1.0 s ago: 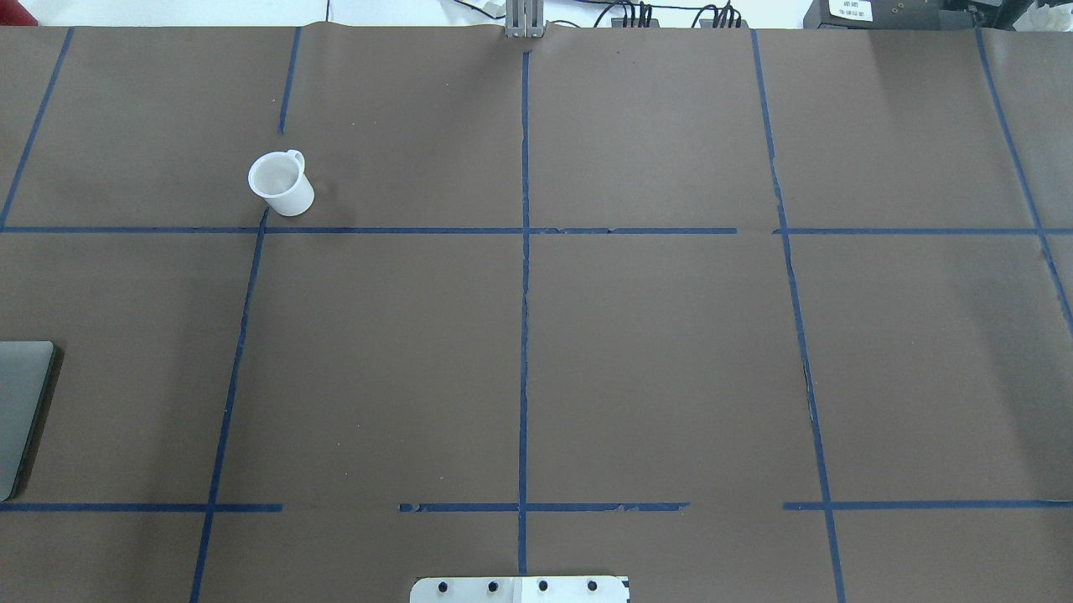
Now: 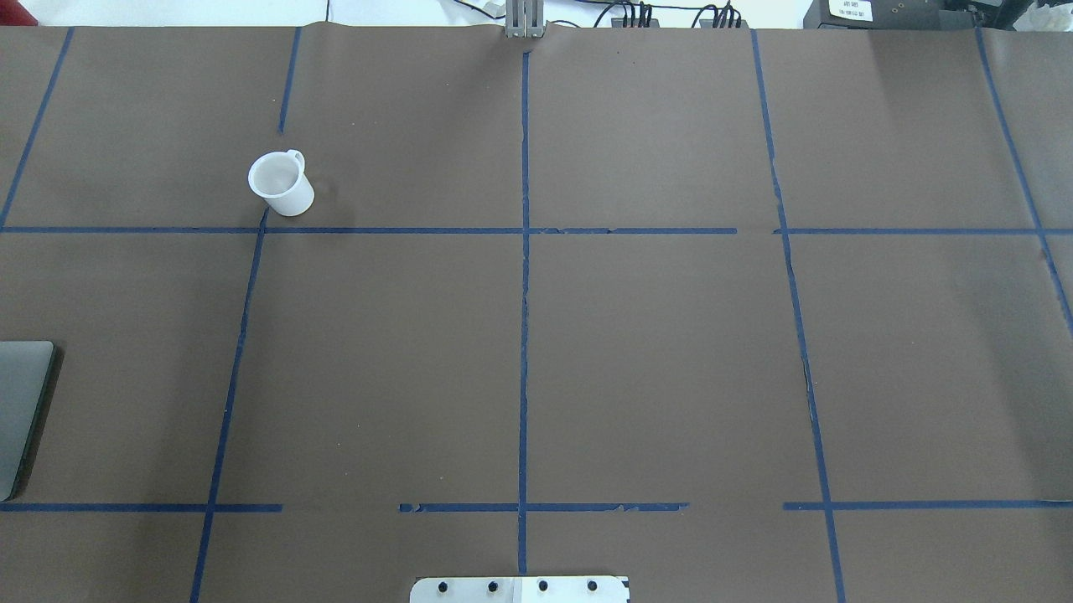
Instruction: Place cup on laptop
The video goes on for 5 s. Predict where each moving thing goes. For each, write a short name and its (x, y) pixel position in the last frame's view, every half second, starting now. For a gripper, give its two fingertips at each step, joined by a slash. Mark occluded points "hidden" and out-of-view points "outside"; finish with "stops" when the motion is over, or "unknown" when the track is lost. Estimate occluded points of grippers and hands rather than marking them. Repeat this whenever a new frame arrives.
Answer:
white cup with handle: (282, 183) (282, 183) (282, 183) (282, 183) (282, 183) (282, 183) (283, 183) (183, 136) hidden hidden hidden
robot's left gripper: outside outside (69, 119)/(119, 140) (216, 95)/(267, 108) (275, 136)/(324, 146) (281, 161)/(325, 169) (299, 164)/(307, 165) (228, 108)/(237, 108) (66, 112)/(77, 113) outside outside

